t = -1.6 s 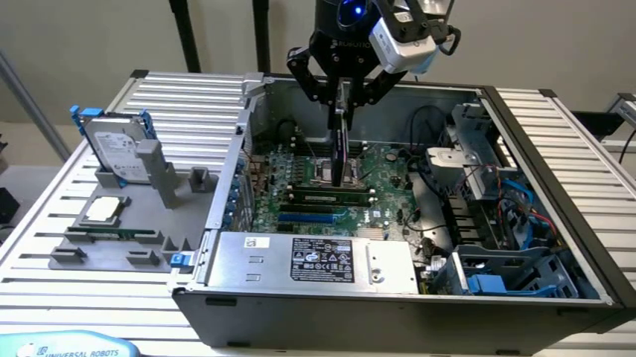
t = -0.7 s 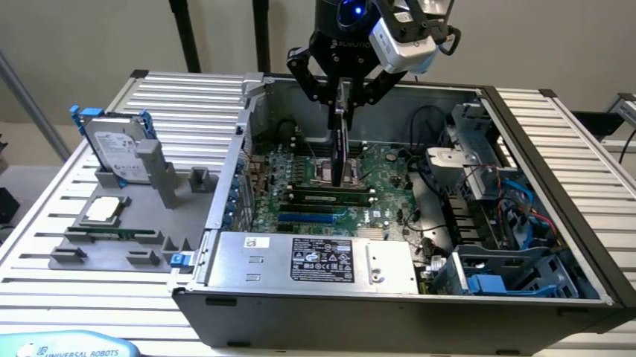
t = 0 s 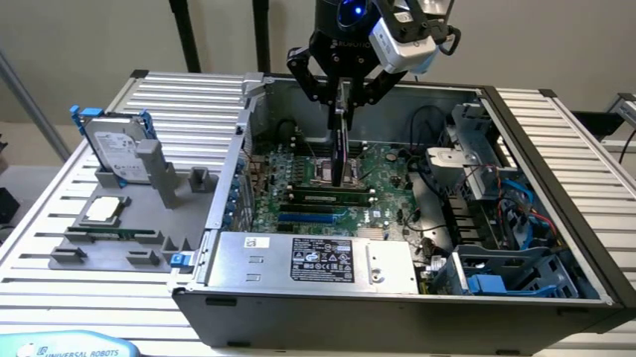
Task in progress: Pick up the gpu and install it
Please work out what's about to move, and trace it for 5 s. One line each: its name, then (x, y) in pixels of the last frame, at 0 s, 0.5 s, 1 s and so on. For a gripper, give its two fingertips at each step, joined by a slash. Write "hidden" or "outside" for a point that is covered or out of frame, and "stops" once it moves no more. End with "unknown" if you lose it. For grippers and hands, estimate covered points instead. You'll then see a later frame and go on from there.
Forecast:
gripper: (346, 127)/(333, 127) (346, 128)/(333, 128) (345, 129)/(332, 130) (345, 131)/(332, 132) (344, 132)/(332, 135) (343, 134)/(332, 137) (342, 136)/(332, 140) (342, 139)/(332, 143) (341, 141)/(332, 146) stops

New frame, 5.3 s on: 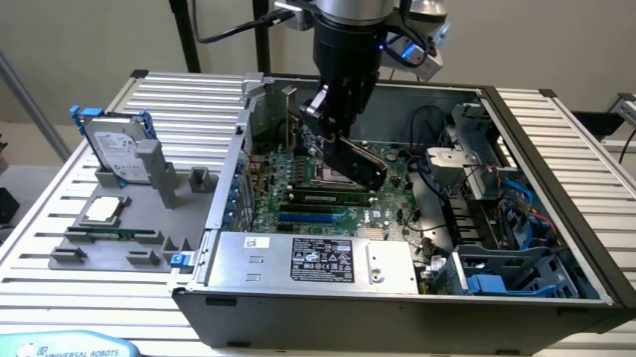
black graphics card: (338, 154) (337, 155) (336, 156) (336, 157) (335, 159) (334, 161) (333, 163) (330, 166) (325, 172) (321, 178) (316, 184)
gripper: (339, 145)/(332, 151) (338, 146)/(332, 153) (337, 148)/(332, 155) (336, 149)/(332, 157) (335, 151)/(332, 159) (334, 153)/(333, 161) (333, 156)/(332, 164) (332, 160)/(332, 168) (326, 164)/(326, 172) (319, 170)/(319, 179) (314, 178)/(313, 186)

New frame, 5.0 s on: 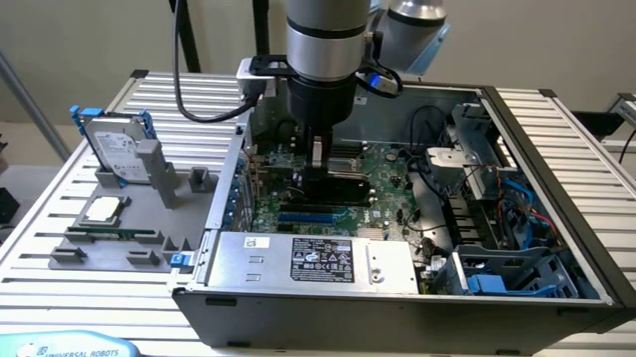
black graphics card: (316, 184) (311, 188) (309, 192) (306, 194) (305, 196) stops
gripper: (314, 178)/(313, 186) (310, 182)/(310, 191) (310, 186)/(309, 195) (307, 188)/(307, 197) (306, 190)/(305, 199) (305, 191)/(305, 200) stops

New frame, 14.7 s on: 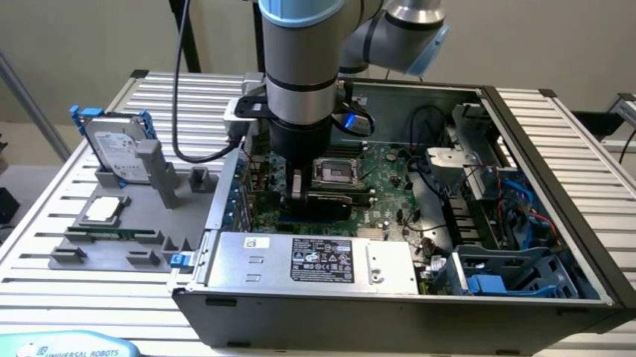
gripper: (300, 202)/(299, 211) (300, 199)/(299, 214) (300, 197)/(299, 213) (301, 193)/(299, 209) (301, 187)/(299, 202) (301, 183)/(299, 198) (300, 187)/(300, 189) stops

